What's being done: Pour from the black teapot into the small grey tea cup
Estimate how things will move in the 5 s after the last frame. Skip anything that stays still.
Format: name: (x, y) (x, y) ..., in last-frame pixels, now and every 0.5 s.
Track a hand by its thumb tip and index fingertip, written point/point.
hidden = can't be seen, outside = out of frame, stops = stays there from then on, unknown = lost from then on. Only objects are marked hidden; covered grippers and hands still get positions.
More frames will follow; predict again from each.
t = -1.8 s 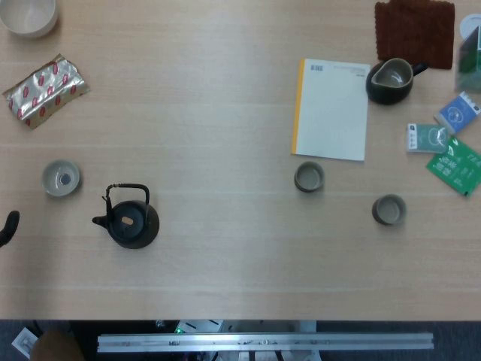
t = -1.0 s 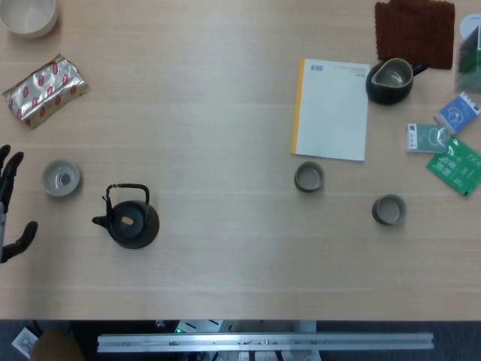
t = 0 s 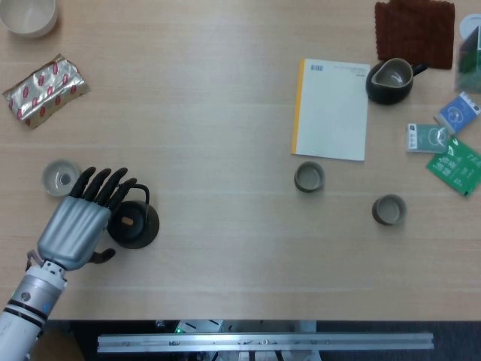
black teapot: (130, 220) (130, 220) (130, 220) (130, 220) (125, 220) (120, 220) (119, 220) (119, 220) (119, 220) (122, 218) (128, 214)
left robot hand: (113, 251)/(135, 180) (133, 244)/(160, 176) (156, 228)/(181, 160) (160, 213)/(184, 145) (147, 198)/(170, 131) (126, 176)/(147, 108) (106, 175)/(125, 104) (81, 200)/(104, 129) (80, 222)/(107, 154) (92, 226)/(122, 161) (105, 220)/(134, 156)

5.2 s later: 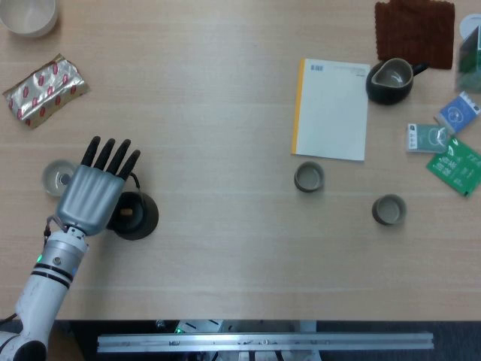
black teapot: (131, 212) (131, 212) (131, 212) (127, 211) (114, 210) (102, 213) (102, 220) (104, 225) (105, 226) (111, 223) (125, 208)
left robot hand: (110, 216)/(138, 152) (136, 203)/(165, 141) (154, 198)/(181, 133) (143, 185)/(162, 115) (104, 178)/(115, 109) (66, 193)/(74, 122) (55, 219)/(66, 147) (60, 240)/(75, 168) (66, 251)/(83, 178) (79, 252)/(100, 180) (98, 238)/(119, 166)

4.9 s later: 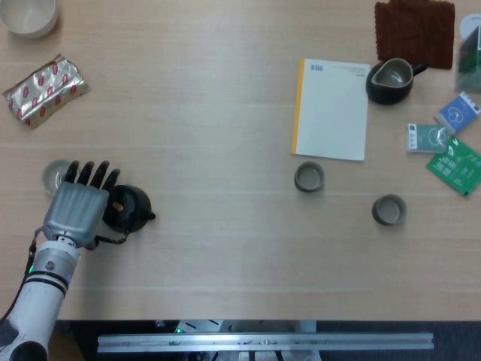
black teapot: (123, 211) (134, 192) (142, 178) (147, 167) stops
left robot hand: (95, 242)/(117, 171) (108, 221)/(128, 149) (118, 205)/(135, 134) (121, 193)/(135, 120) (113, 204)/(125, 129) (132, 211)/(144, 159) (138, 218)/(147, 171) (141, 218)/(150, 173) (137, 215)/(147, 171) (133, 219)/(143, 176) (133, 224)/(142, 183)

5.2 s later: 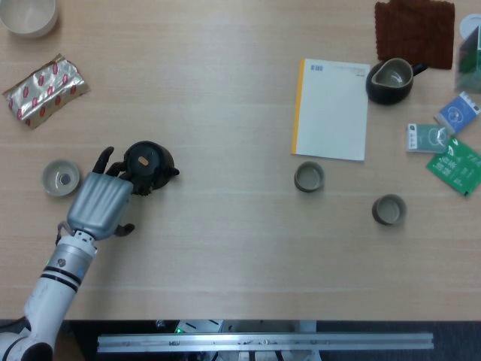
black teapot: (147, 167) (147, 170) (147, 171) (146, 173) (145, 176) (147, 182) (149, 197) (134, 188) (123, 185) (112, 181) (104, 175)
left robot hand: (133, 226)/(143, 185) (133, 229)/(141, 190) (134, 234)/(140, 194) (138, 232)/(142, 194) (143, 227)/(145, 192) (147, 217)/(144, 188) (124, 203)/(138, 180) (105, 198)/(120, 171) (92, 195)/(109, 166) (84, 190)/(99, 160) (77, 187)/(90, 157)

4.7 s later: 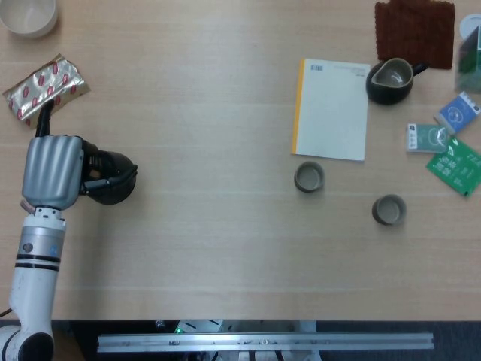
black teapot: (108, 178) (101, 174) (98, 172) (94, 170) (83, 172) (74, 178) (73, 183) (68, 183) (65, 183) (63, 185) (63, 187)
small grey tea cup: (309, 177) (309, 177) (309, 177) (309, 177) (309, 177) (309, 177) (309, 177) (309, 177) (309, 177) (307, 176) (286, 172)
left robot hand: (81, 188)/(95, 158) (74, 186)/(87, 156) (76, 188)/(88, 158) (77, 190)/(89, 160) (70, 196)/(78, 163) (62, 203)/(71, 169) (62, 208)/(70, 174) (55, 207)/(64, 174) (50, 207)/(59, 175) (47, 209)/(57, 176) (47, 211)/(56, 179)
right robot hand: outside outside outside (478, 196)/(464, 144) (416, 190)/(389, 147) (372, 189)/(340, 150) (350, 190)/(319, 155) (332, 189)/(304, 158) (319, 188)/(293, 161) (313, 188)/(290, 162) (294, 185)/(270, 159)

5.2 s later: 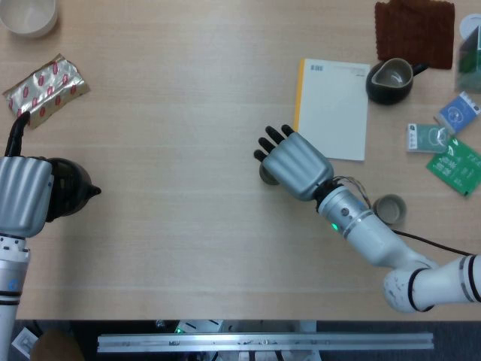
black teapot: (63, 188) (65, 190) (61, 192) (56, 193) (53, 195) (53, 195) (61, 190) (82, 184) (101, 176) (122, 167) (138, 163)
small grey tea cup: (274, 170) (224, 181) (210, 181) (208, 180) hidden hidden (207, 180) stops
left robot hand: (47, 213)/(57, 180) (50, 216)/(59, 182) (46, 217)/(56, 184) (41, 219)/(51, 185) (38, 221)/(47, 187) (38, 221)/(47, 187) (47, 215)/(56, 182) (70, 208)/(80, 176) (97, 196)/(108, 167) (124, 187)/(140, 157) (143, 181)/(157, 154)
right robot hand: (283, 183)/(258, 157) (232, 193)/(205, 168) (217, 193)/(191, 171) (214, 194)/(189, 172) (214, 194)/(187, 172) (210, 196)/(173, 162) (244, 172)/(204, 136) (372, 147)/(329, 96) (447, 150)/(417, 90) (479, 153)/(456, 91) outside

